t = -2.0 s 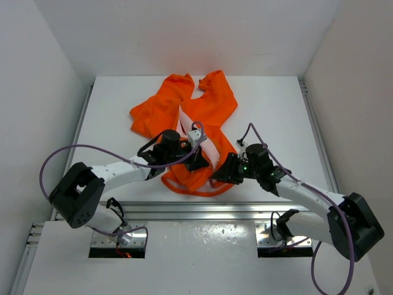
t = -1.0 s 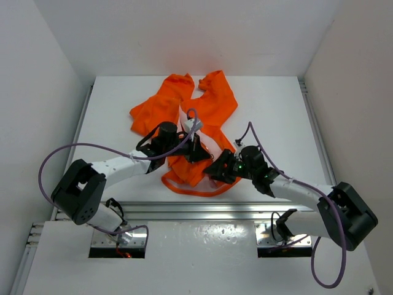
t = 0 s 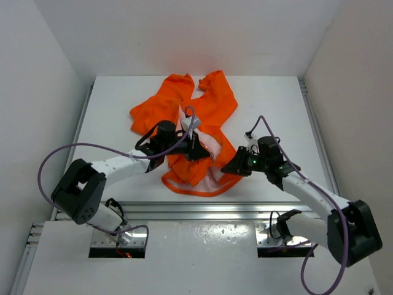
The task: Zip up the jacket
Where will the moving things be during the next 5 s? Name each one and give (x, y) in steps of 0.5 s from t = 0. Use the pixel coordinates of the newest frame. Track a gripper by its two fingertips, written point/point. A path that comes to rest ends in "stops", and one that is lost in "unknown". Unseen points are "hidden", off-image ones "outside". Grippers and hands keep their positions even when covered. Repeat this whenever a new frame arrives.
robot's left gripper: (210, 154)/(210, 154) (210, 153)/(210, 153) (210, 150)/(210, 150) (212, 150)/(212, 150) (212, 146)/(212, 146) (211, 145)/(211, 145) (209, 143)/(209, 143) (209, 144)/(209, 144) (212, 146)/(212, 146) (217, 140)/(217, 140) (219, 138)/(219, 138)
robot's right gripper: (222, 169)/(223, 170) (237, 174)/(237, 174) (234, 167)/(234, 167) (241, 144)/(241, 144) (224, 154)/(224, 154) (234, 176)/(234, 176) (241, 172)/(241, 172) (245, 147)/(245, 147) (246, 130)/(246, 130) (226, 153)/(228, 153) (220, 151)/(226, 153)

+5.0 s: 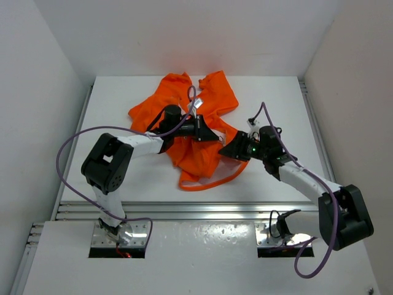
orange jacket: (195, 127) (195, 127) (195, 127) (197, 127) (200, 128) (205, 130) (209, 135) stops
robot's left gripper: (219, 138)/(219, 138) (221, 136)/(221, 136) (220, 136)/(220, 136) (211, 130)/(211, 130) (195, 110)/(195, 110) (168, 84)/(168, 84) (141, 68)/(160, 71) (166, 80)/(182, 86) (164, 98)/(179, 102) (157, 95)/(172, 99) (156, 96)/(171, 100)
robot's right gripper: (219, 151)/(226, 153) (221, 149)/(227, 151) (220, 148)/(220, 148) (230, 154)/(230, 154) (242, 162)/(242, 162) (262, 166)/(262, 166) (254, 154)/(267, 158) (250, 123)/(263, 121) (207, 97)/(215, 95) (201, 112)/(207, 112) (198, 129)/(199, 129)

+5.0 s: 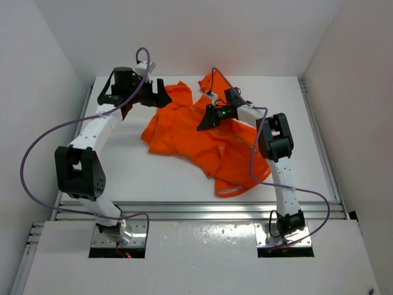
orange jacket: (209, 136) (216, 149) (219, 154) stops
robot's left gripper: (156, 96)/(171, 100) (159, 102)/(169, 107) (177, 133)/(180, 144) (189, 141)/(189, 151) (194, 152)/(193, 156) (196, 150)/(194, 157) (196, 158)/(195, 162) (195, 162)/(194, 166) (193, 159)/(192, 163) (193, 161)/(193, 164) (195, 163)/(194, 168)
robot's right gripper: (198, 129)/(199, 129) (210, 162)/(209, 161) (215, 168)/(214, 167) (211, 164)/(211, 163) (207, 152)/(207, 152) (208, 157)/(208, 156) stops

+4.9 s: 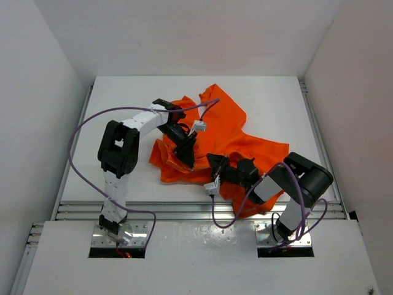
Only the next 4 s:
robot's left gripper: (195, 163)/(194, 168) (195, 166)/(195, 167) (198, 162)/(197, 166) (198, 163)/(197, 167) (198, 165)/(198, 167) (198, 166)/(198, 166) (195, 160)/(195, 160) (188, 133)/(188, 133) (180, 121)/(180, 121)

